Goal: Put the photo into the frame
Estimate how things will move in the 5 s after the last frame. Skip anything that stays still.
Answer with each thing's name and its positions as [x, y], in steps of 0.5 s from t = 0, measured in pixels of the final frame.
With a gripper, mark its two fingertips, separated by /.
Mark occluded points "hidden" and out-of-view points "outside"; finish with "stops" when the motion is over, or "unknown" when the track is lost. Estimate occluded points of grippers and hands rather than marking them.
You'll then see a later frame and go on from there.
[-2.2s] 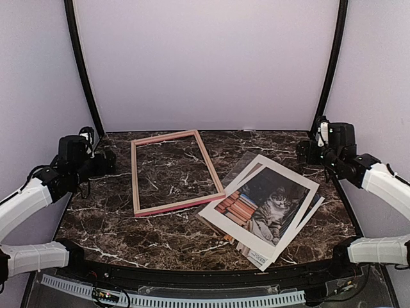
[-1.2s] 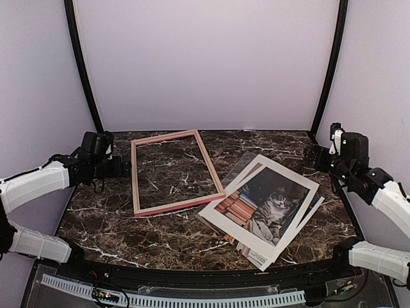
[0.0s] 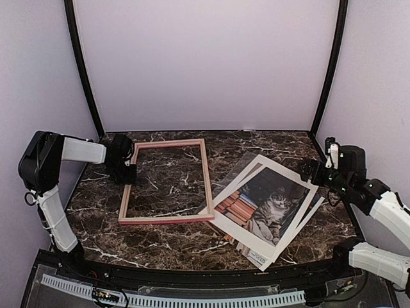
pink wooden picture frame: [168, 180] [160, 187] [153, 183] [155, 183] [158, 184] stops
robot's left gripper: [127, 181]/[133, 181] [118, 187]/[123, 188] [112, 182]/[117, 183] [114, 180]/[120, 181] [111, 181]/[126, 185] [147, 162]/[168, 165] [205, 171]/[222, 174] [216, 180]/[231, 182] [218, 185]/[232, 184] [221, 188]/[233, 184] [227, 188]/[234, 184]
robot's right gripper: [299, 165]/[320, 170] [296, 171]/[317, 176] [293, 176]/[314, 181] [292, 178]/[314, 183] [289, 185]/[311, 189] [285, 189]/[305, 194] [287, 188]/[306, 196] [286, 188]/[303, 196] [284, 185]/[301, 193] stops

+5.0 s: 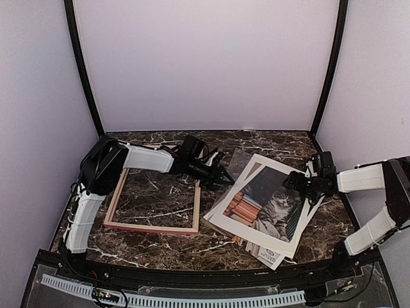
clear plastic sheet: [256, 197] [255, 195] [251, 189] [241, 184] [232, 186] [226, 187] [223, 187] [220, 186] [221, 183] [220, 181] [220, 179]
robot's left gripper: [228, 188]/[233, 184] [229, 186]/[230, 185] [225, 174]/[225, 174] [212, 168]/[212, 168] [207, 165]/[207, 165] [199, 169]/[199, 169] [185, 182]/[185, 182] [188, 181]/[189, 181] [191, 177]/[191, 177] [191, 176]/[191, 176] [186, 175]/[186, 175]
robot's right gripper: [283, 184]/[300, 191] [282, 186]/[300, 193] [283, 175]/[300, 182] [275, 170]/[289, 176] [269, 176]/[278, 182] [263, 185]/[273, 193] [258, 187]/[269, 194] [255, 186]/[265, 192] [253, 186]/[262, 190] [252, 185]/[256, 188] [254, 182]/[256, 183]

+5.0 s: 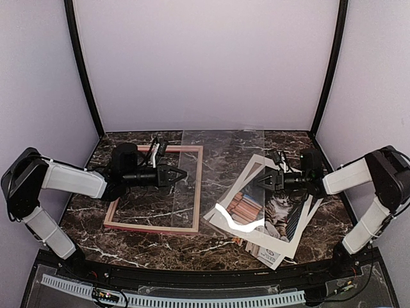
pink wooden picture frame: [160, 186] [160, 186] [160, 186] [160, 186] [160, 186] [160, 186] [158, 186] [170, 193] [184, 200] [187, 200] [189, 200]
clear plastic sheet: [220, 179] [222, 180] [223, 180] [226, 176] [231, 170] [238, 168] [235, 168] [237, 165] [235, 162] [231, 161] [227, 161]
white mat border: [266, 201] [266, 201] [266, 201] [266, 201] [266, 201] [266, 201] [266, 201] [272, 200] [279, 197] [281, 196] [282, 195]
cat photo: [268, 209] [268, 209] [268, 209] [268, 209] [268, 209] [268, 209] [268, 209] [274, 207] [281, 204] [283, 203] [285, 202]
brown backing board: [261, 205] [261, 205] [261, 205] [261, 205] [261, 205] [261, 205] [261, 205] [267, 204] [274, 203] [277, 202] [279, 201]
robot's left gripper: [186, 175]/[186, 175] [186, 179]/[186, 179] [187, 181]/[187, 181] [181, 181]/[187, 179] [134, 160]/[150, 155] [116, 172]/[131, 169] [121, 175]/[127, 174] [132, 180]/[137, 180] [146, 185]/[152, 185] [147, 185]/[152, 184] [148, 188]/[157, 185]
robot's right gripper: [254, 182]/[256, 184] [254, 182]/[255, 182] [254, 179]/[254, 179] [253, 172]/[253, 172] [255, 157]/[255, 157] [255, 150]/[255, 150] [255, 151]/[255, 151] [255, 145]/[255, 145] [254, 142]/[254, 142] [256, 143]/[256, 143] [252, 143]/[252, 143]

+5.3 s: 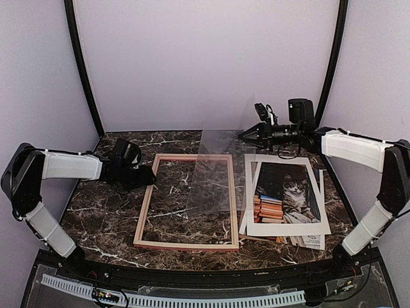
clear plastic sheet: [224, 160] [177, 163] [178, 186] [187, 195] stops
robot's left gripper: [140, 184]/[155, 179] [104, 156]/[123, 147] [105, 161]/[125, 154] [115, 168]/[135, 162] [123, 174]/[144, 169] [125, 174]/[146, 170] [125, 175]/[146, 172] stops
robot's right gripper: [238, 139]/[238, 139] [195, 142]/[195, 142] [202, 179]/[203, 180] [212, 186]/[212, 186] stops

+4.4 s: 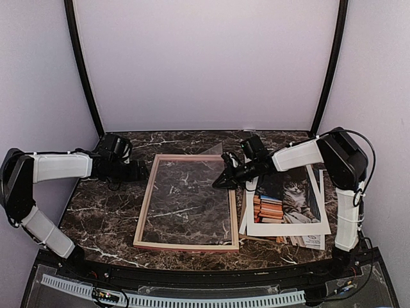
robot's left gripper: [128, 177]/[149, 173] [128, 177]/[149, 174] [128, 177]/[149, 174] [128, 177]/[149, 174] [128, 177]/[149, 174] [128, 177]/[150, 174] [128, 177]/[149, 174] [129, 178]/[151, 175] [139, 177]/[160, 175] [156, 182]/[177, 181] [176, 191]/[196, 190]
robot's right gripper: [214, 186]/[214, 186] [214, 186]/[214, 186] [214, 185]/[215, 186] [215, 183]/[216, 183] [216, 184]/[216, 184] [216, 185]/[216, 185] [217, 185]/[217, 185] [216, 185]/[218, 186] [214, 183]/[220, 188] [213, 181]/[224, 188] [215, 183]/[227, 190]

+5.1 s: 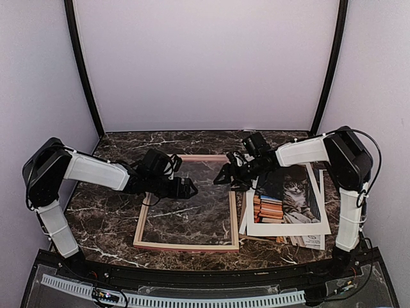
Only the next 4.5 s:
robot's left gripper: [177, 192]/[197, 192] [177, 193]/[196, 192] [176, 193]/[196, 193] [174, 190]/[195, 190] [166, 183]/[189, 184] [157, 180]/[180, 183] [148, 175]/[172, 179] [146, 174]/[170, 178] [143, 171]/[167, 174] [142, 171]/[166, 174]
robot's right gripper: [215, 183]/[228, 189] [218, 182]/[231, 187] [222, 181]/[236, 185] [223, 183]/[235, 185] [215, 183]/[227, 184] [211, 191]/[224, 191] [210, 195]/[224, 193] [211, 191]/[227, 188] [206, 173]/[223, 171] [209, 173]/[225, 171]

